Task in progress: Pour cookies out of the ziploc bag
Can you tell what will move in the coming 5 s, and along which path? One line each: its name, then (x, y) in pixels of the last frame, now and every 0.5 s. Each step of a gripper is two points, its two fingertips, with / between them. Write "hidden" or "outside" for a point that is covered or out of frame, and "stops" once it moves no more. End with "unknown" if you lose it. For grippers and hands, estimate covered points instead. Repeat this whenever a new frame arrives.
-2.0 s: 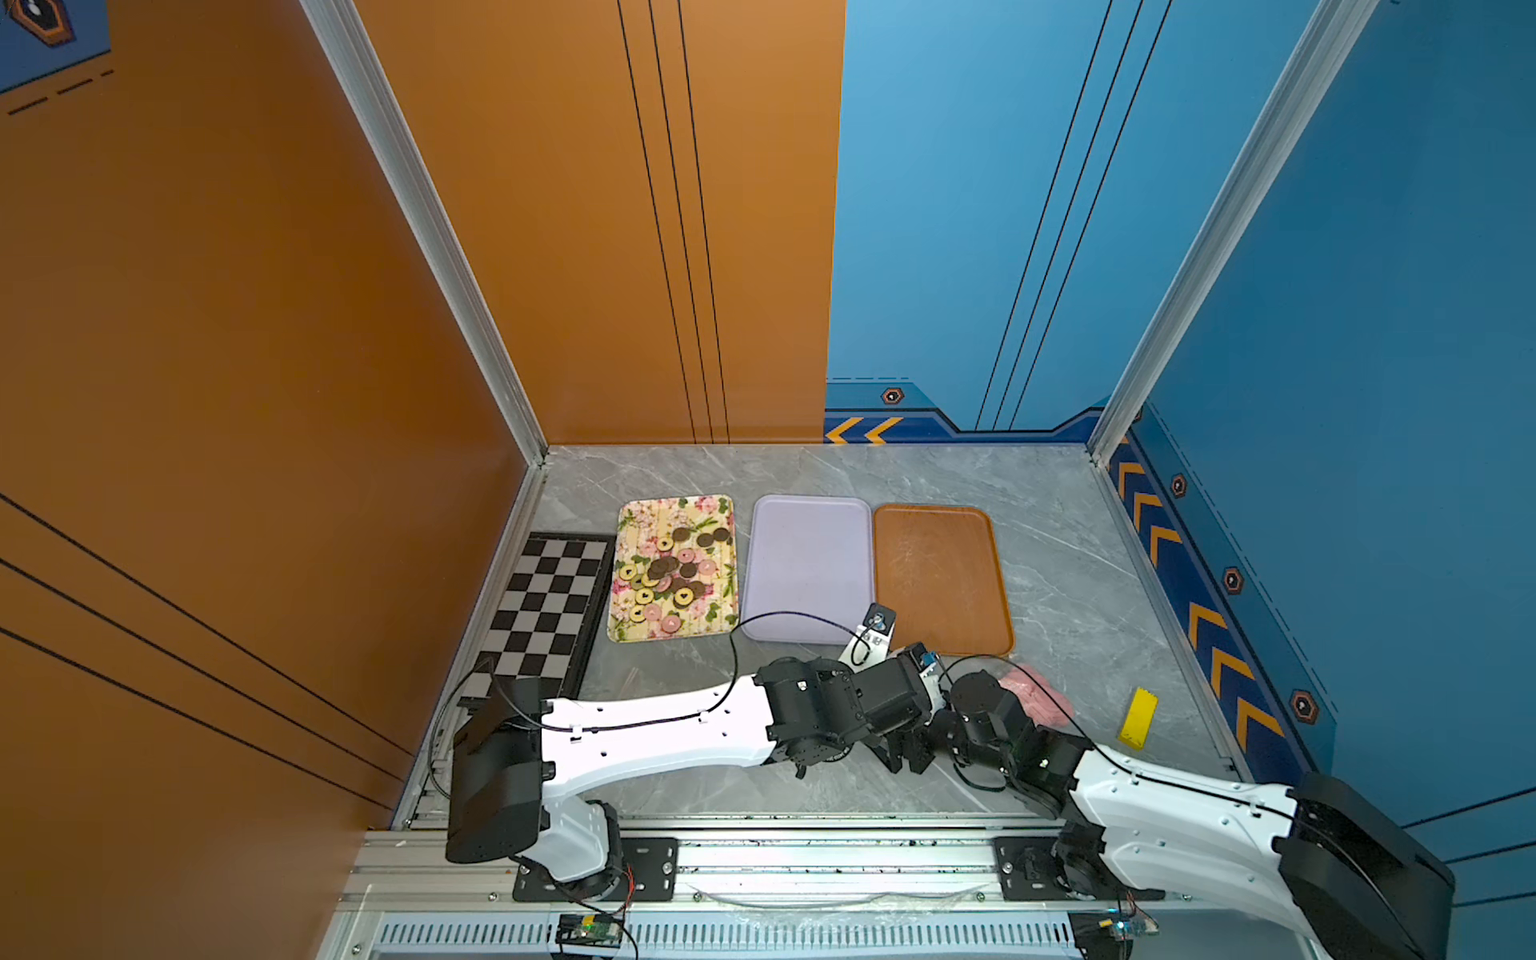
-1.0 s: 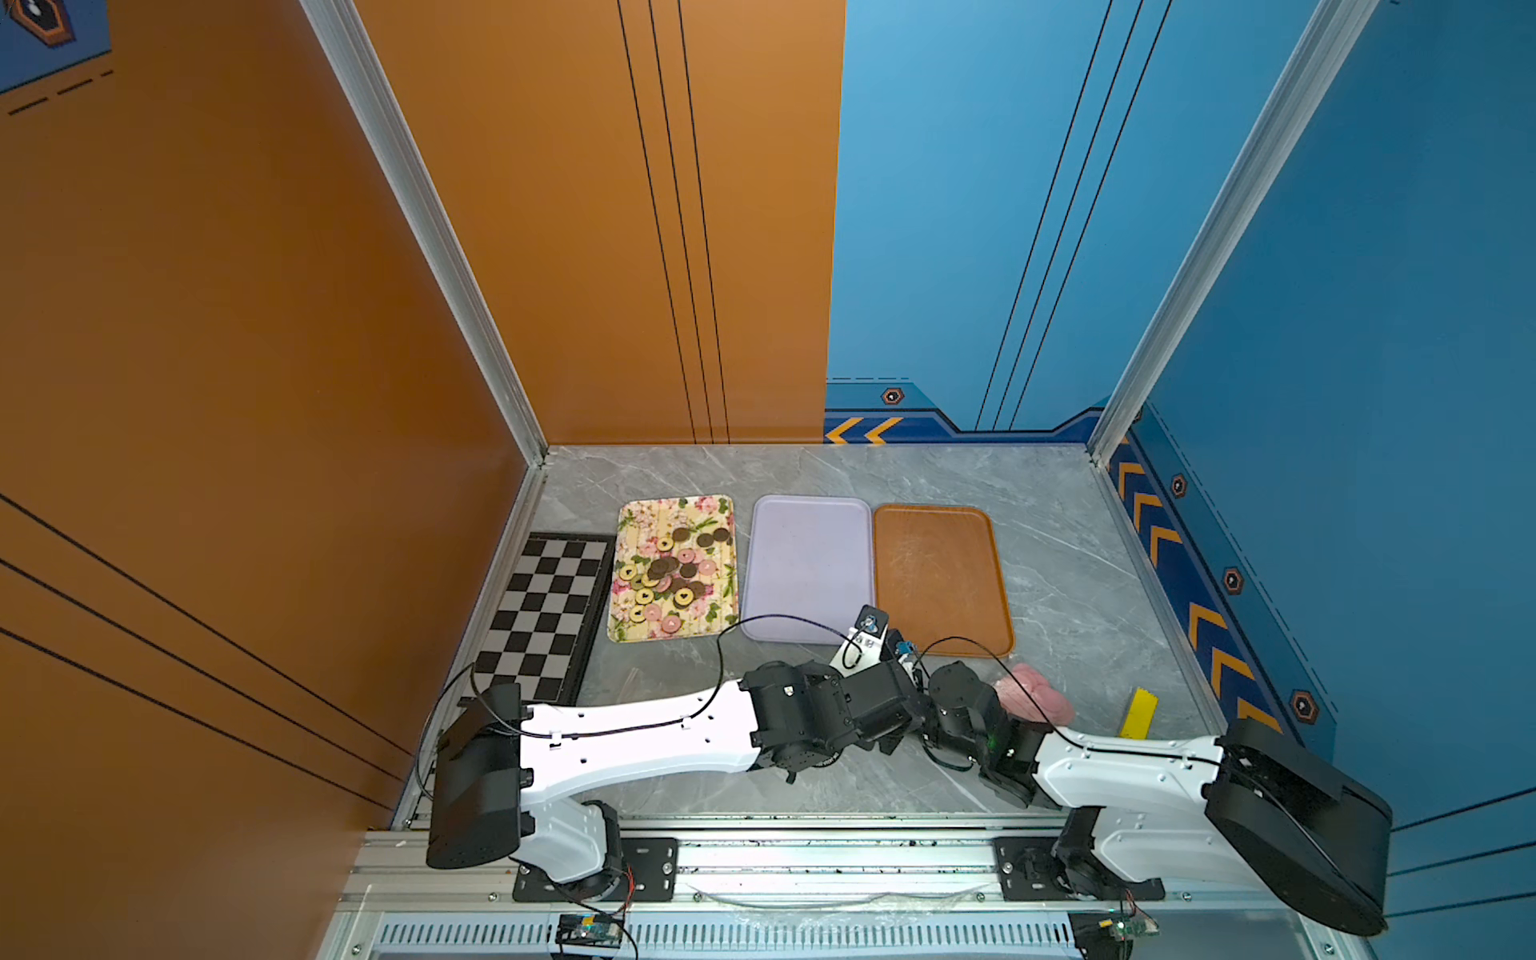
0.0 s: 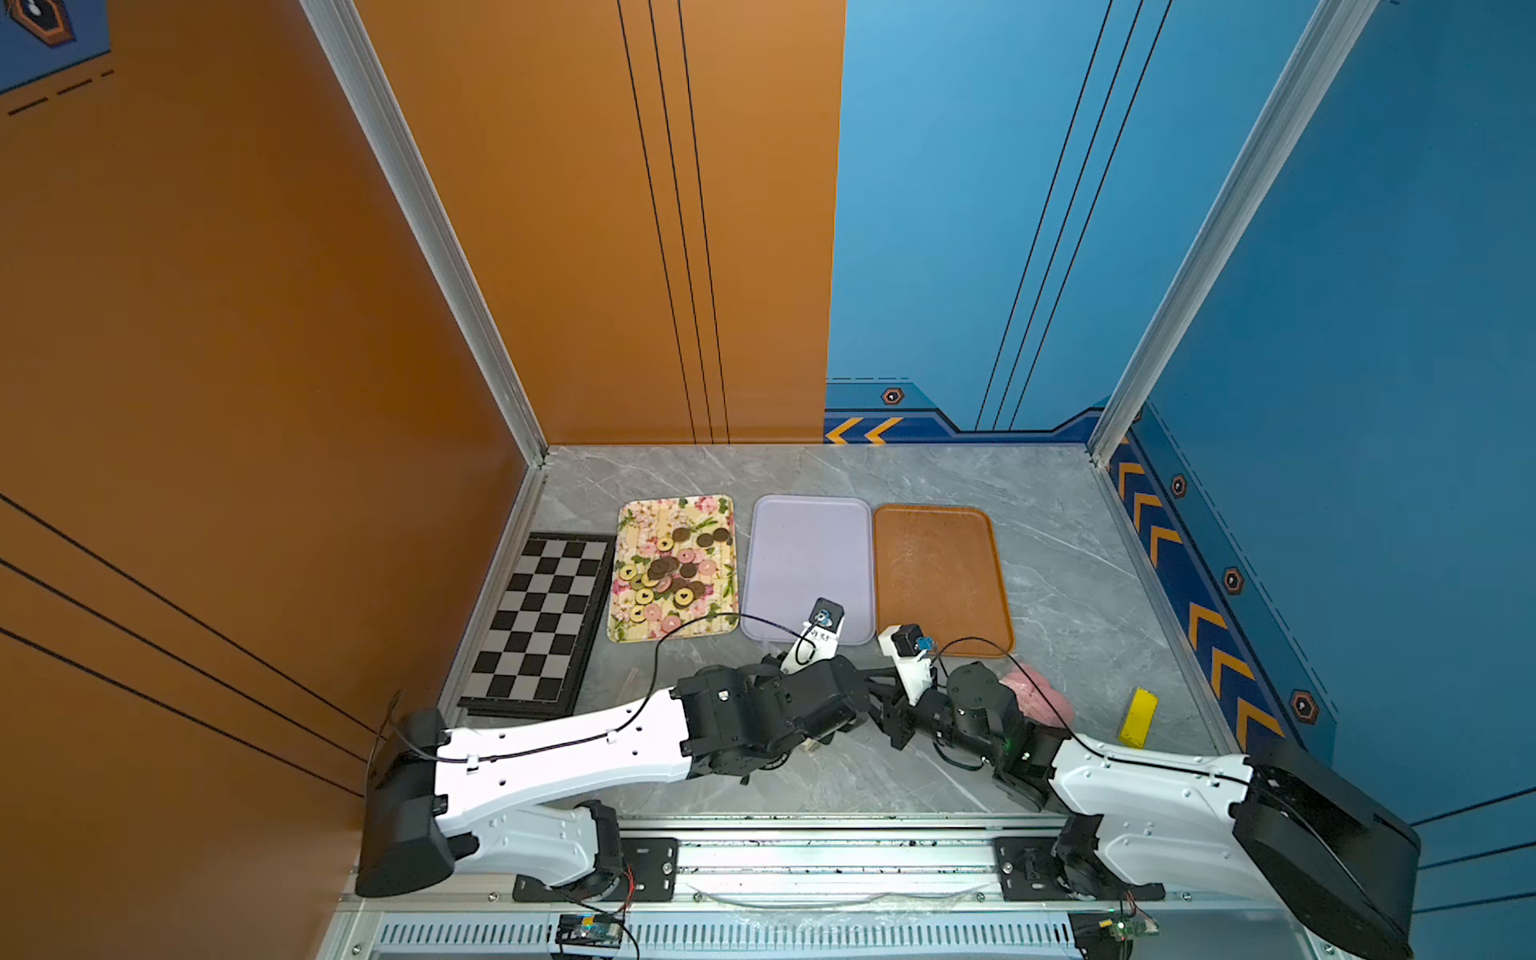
clear ziploc bag of pink and tan cookies: (802, 710) (802, 710) (802, 710) (802, 710) (802, 710) (804, 709) (815, 707) (828, 706) (833, 706) stops
robot's left gripper: (807, 666)/(831, 677) (712, 659)/(742, 661) (631, 631)/(684, 622) (616, 635)/(669, 627) (622, 637)/(676, 630) (684, 665)/(732, 671) (761, 673)/(797, 692) (785, 684)/(817, 709) (826, 675)/(854, 705) (830, 666)/(852, 690) (841, 670)/(846, 674)
robot's right gripper: (848, 686)/(859, 675) (781, 679)/(813, 655) (699, 684)/(742, 662) (715, 681)/(750, 663) (748, 676)/(750, 675) (790, 672)/(791, 671) (791, 665)/(792, 665) (821, 651)/(821, 650) stops

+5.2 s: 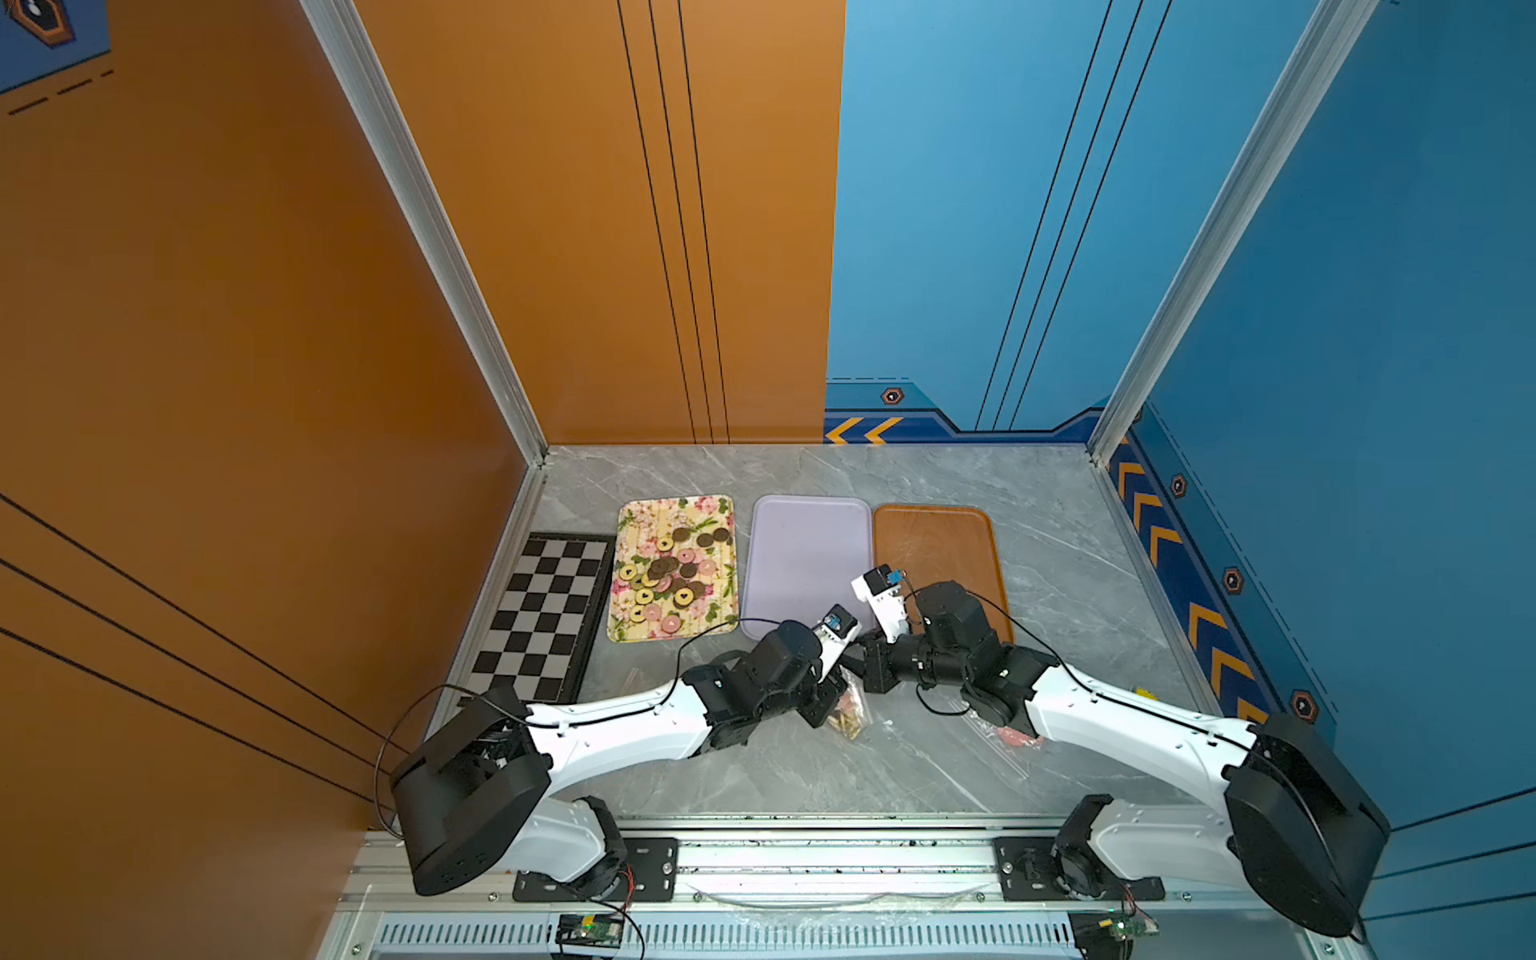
robot's left gripper: (844, 672)/(844, 672) (846, 685)/(847, 686) (836, 695)/(837, 697) (823, 677)/(851, 713) (824, 660)/(849, 689) (834, 664)/(836, 667) (826, 669)/(826, 670) (810, 677)/(810, 678) stops
robot's right gripper: (828, 652)/(829, 652) (829, 647)/(829, 647) (833, 642)/(833, 642) (829, 638)/(830, 638) (817, 643)/(818, 642) (813, 642)/(813, 642) (813, 640)/(813, 640) (836, 625)/(851, 620) (818, 681)/(838, 670) stops

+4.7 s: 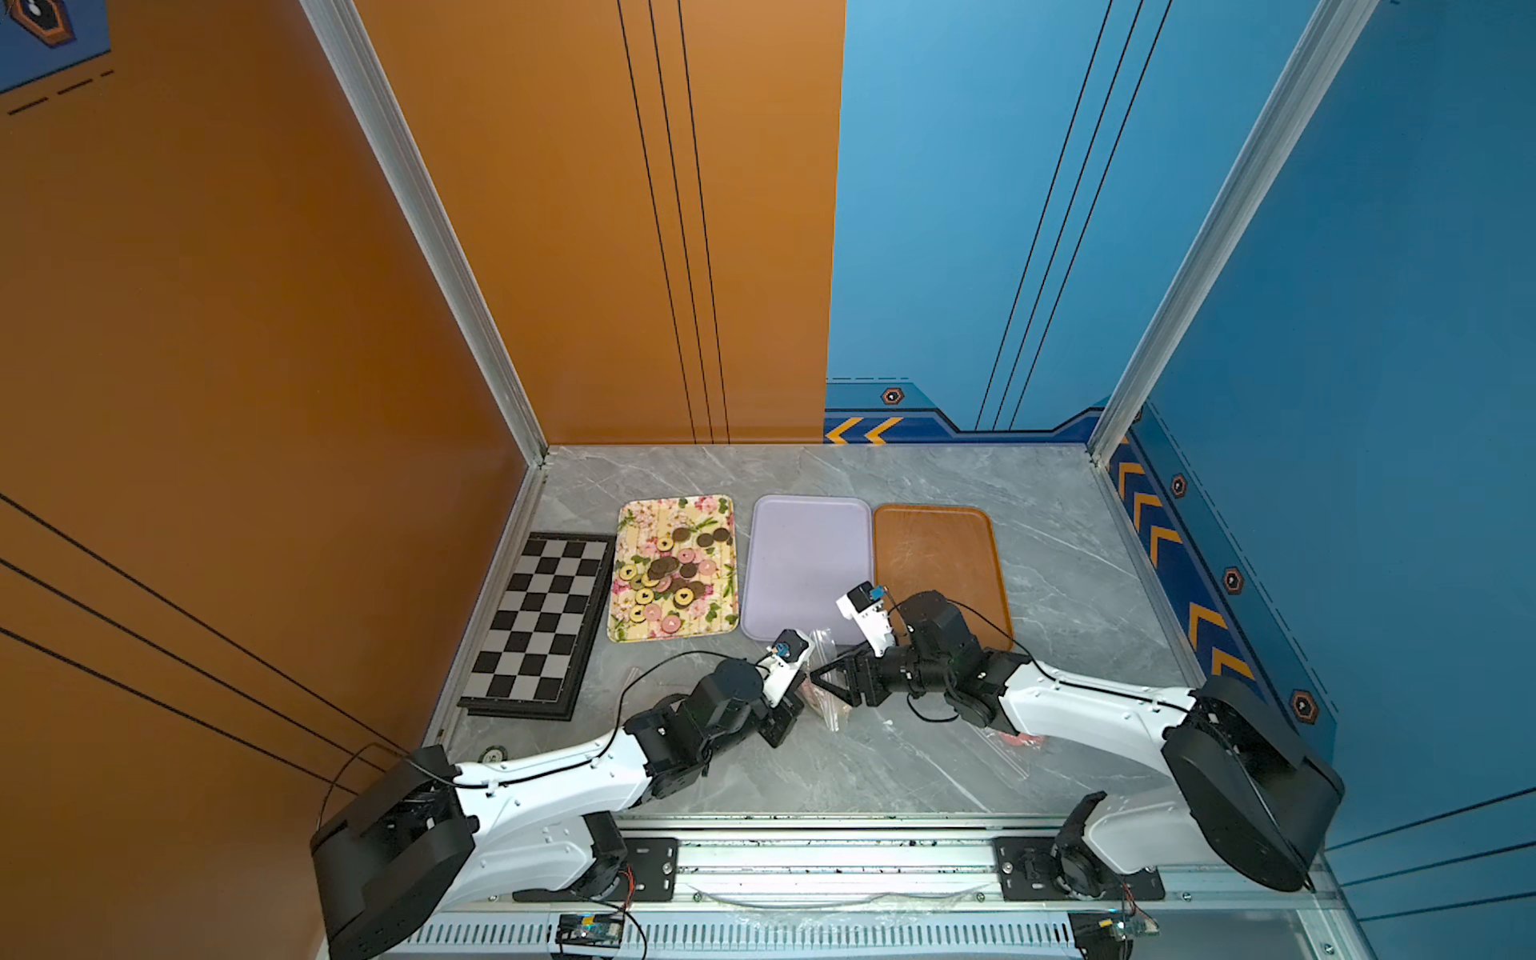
clear ziploc bag of pink and tan cookies: (826, 686) (823, 689) (825, 691) (826, 692) (828, 693) (822, 693) (804, 700) (794, 706) (790, 708) (804, 703) (816, 684)
robot's right gripper: (812, 677)/(831, 664) (826, 661)/(826, 660) (824, 661)/(824, 661) (815, 669)/(815, 668) (811, 671)/(811, 670) (823, 651)/(831, 645) (802, 696)/(812, 687) (786, 699)/(798, 686) (784, 695)/(787, 691) (800, 677)/(800, 677) (826, 654)/(827, 653)

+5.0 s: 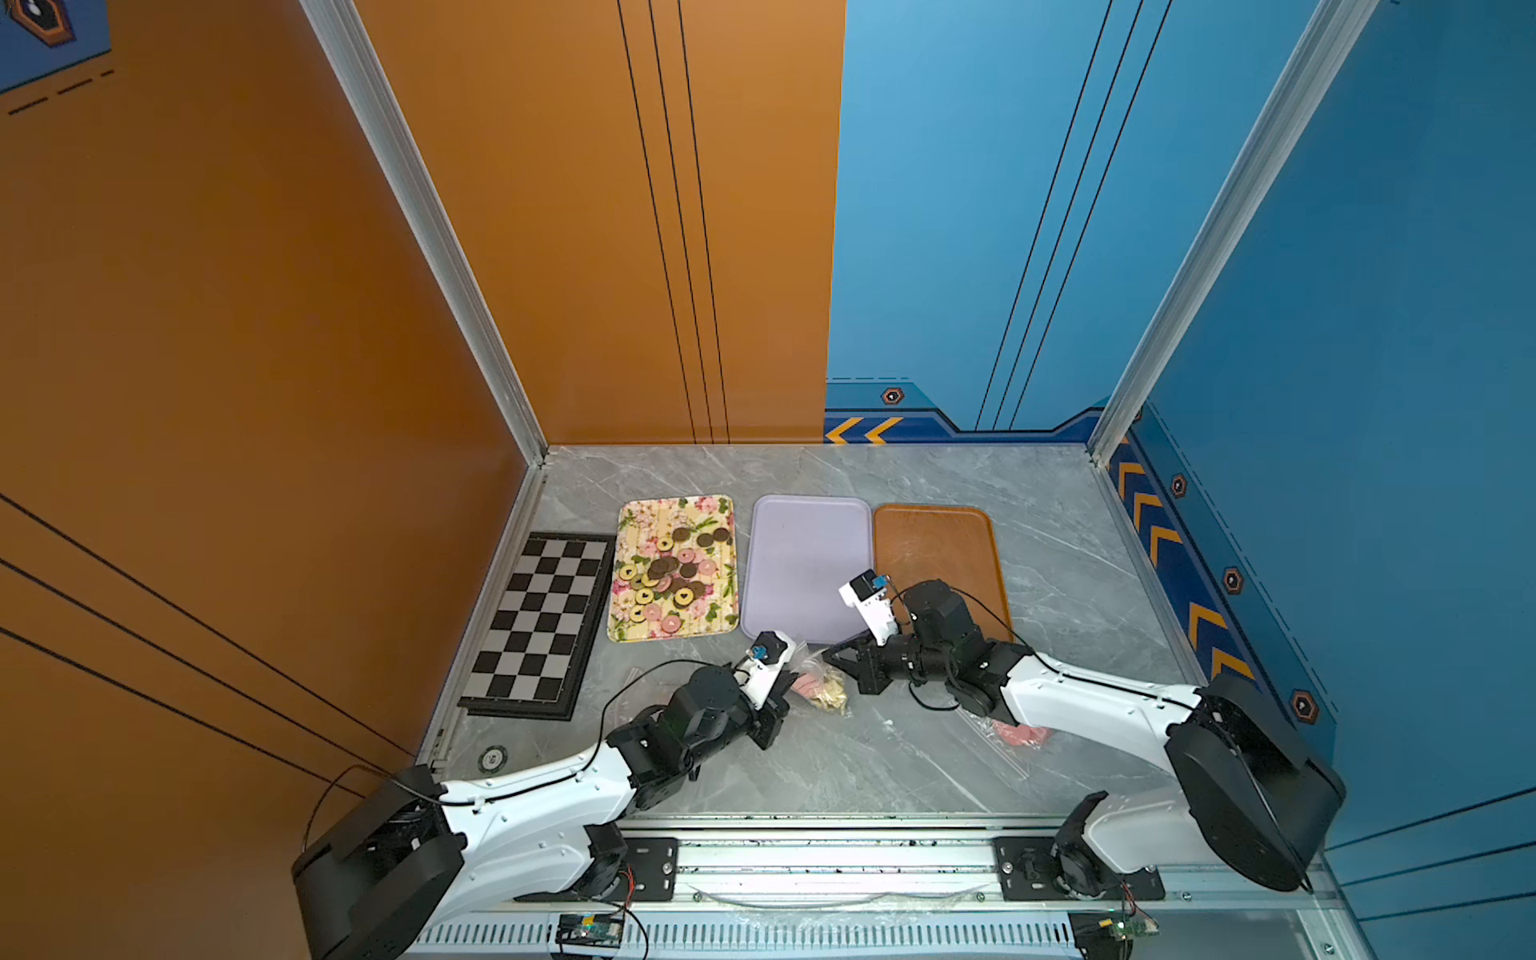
clear ziploc bag of pink and tan cookies: (816, 684) (819, 677) (815, 677) (802, 683) (801, 688) (800, 687) (790, 687) (778, 688) (768, 679) (794, 600) (804, 598)
robot's left gripper: (795, 676)/(795, 677) (793, 680)/(794, 681) (791, 683)/(791, 683) (788, 681)/(789, 681) (786, 671)/(786, 671) (784, 672)/(785, 672) (776, 668)/(777, 668) (770, 669)/(771, 669) (754, 658)/(755, 658) (779, 596)/(779, 596) (789, 590)/(807, 600)
robot's right gripper: (826, 654)/(827, 653) (848, 636)/(849, 636) (853, 629)/(866, 628) (850, 614)/(871, 602) (828, 621)/(845, 607) (794, 655)/(806, 633) (789, 670)/(798, 653) (785, 667)/(786, 666) (772, 650)/(773, 650) (784, 576)/(785, 576) (801, 561)/(802, 561)

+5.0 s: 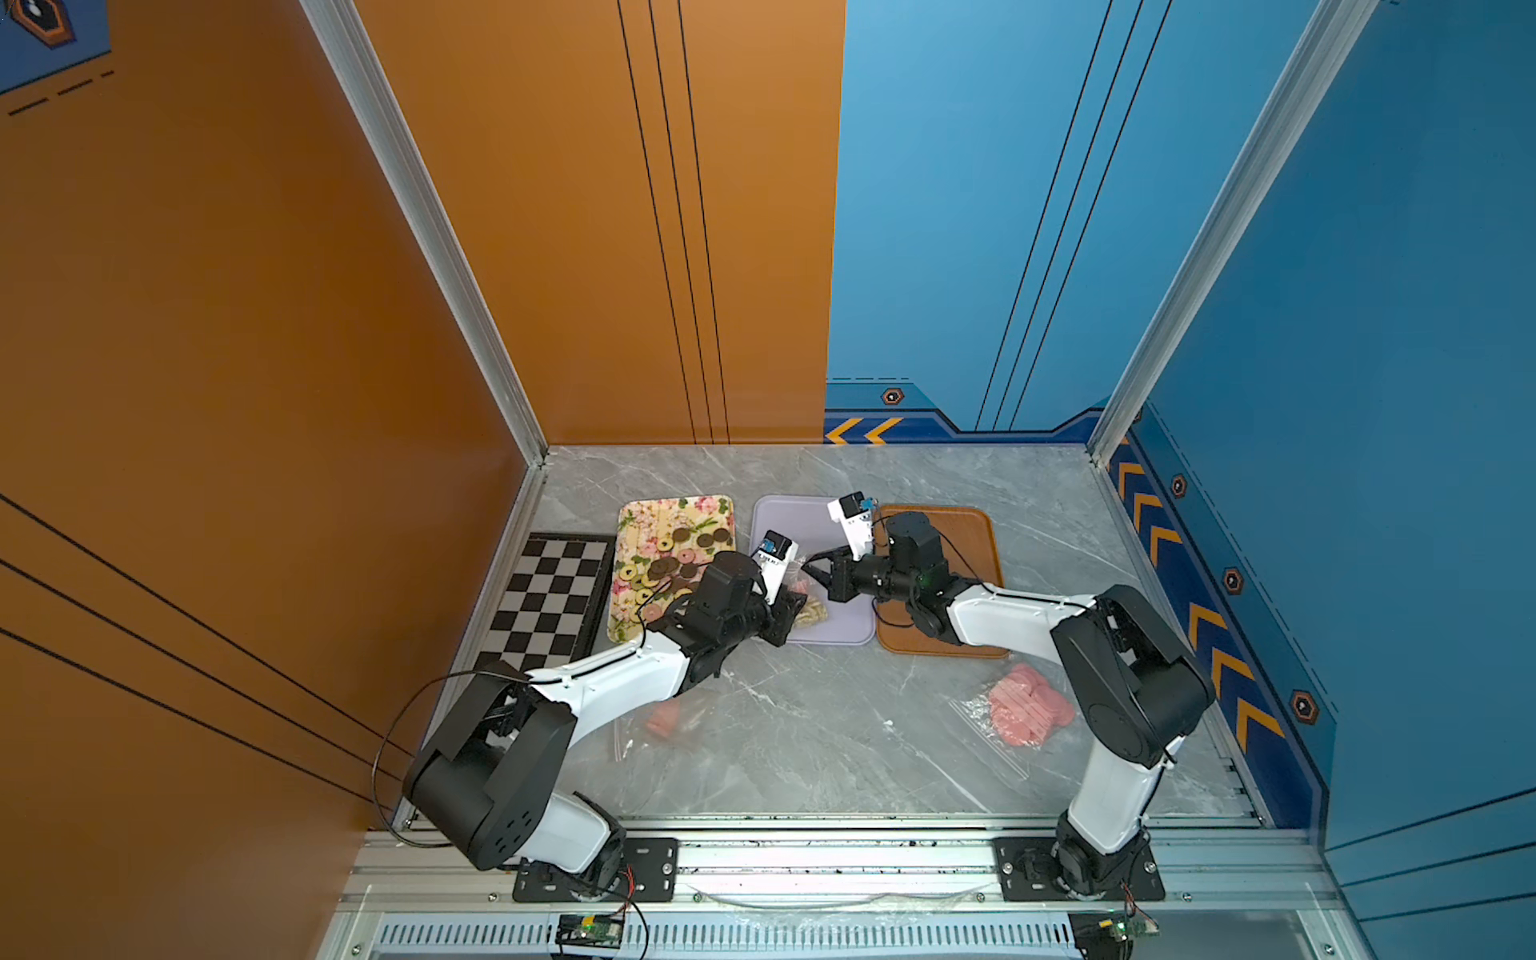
clear ziploc bag of pink and tan cookies: (804, 598) (806, 574) (806, 562) (806, 560) (806, 557) (806, 557) (806, 557) (799, 559) stops
robot's left gripper: (789, 590)/(807, 600) (781, 594)/(799, 603) (774, 593)/(786, 600) (774, 597)/(787, 605) (774, 588)/(786, 595) (781, 595)/(784, 597) (782, 597)/(782, 598) (771, 593)/(772, 593) stops
robot's right gripper: (801, 561)/(802, 561) (822, 534)/(822, 533) (818, 531)/(818, 531) (818, 531)/(818, 531) (818, 536)/(818, 536) (819, 535)/(819, 535) (832, 528)/(854, 531) (818, 568)/(839, 565) (820, 584)/(835, 581) (813, 590)/(825, 587) (814, 593)/(817, 593)

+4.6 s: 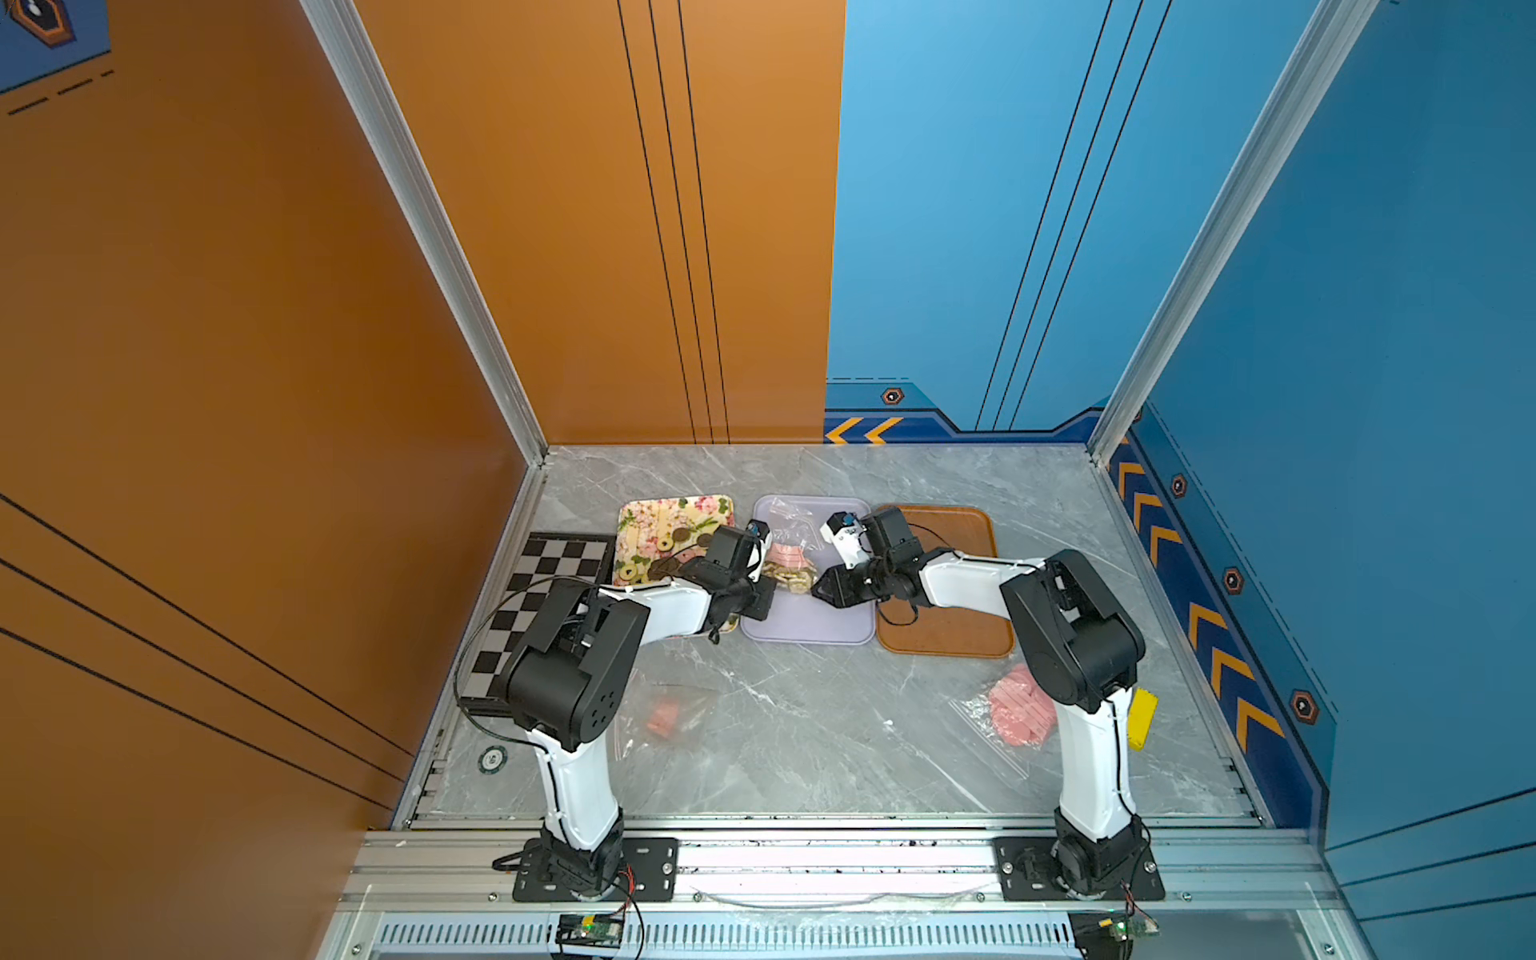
robot's right gripper: (812, 591)/(822, 589) (814, 593)/(817, 593) (820, 591)/(821, 591) (825, 567)/(826, 567) (832, 567)/(833, 568) (833, 571)/(834, 572) (832, 573)/(833, 573) (832, 572)/(836, 575) (817, 637)/(831, 637) (812, 630)/(827, 630) (815, 627)/(818, 627)

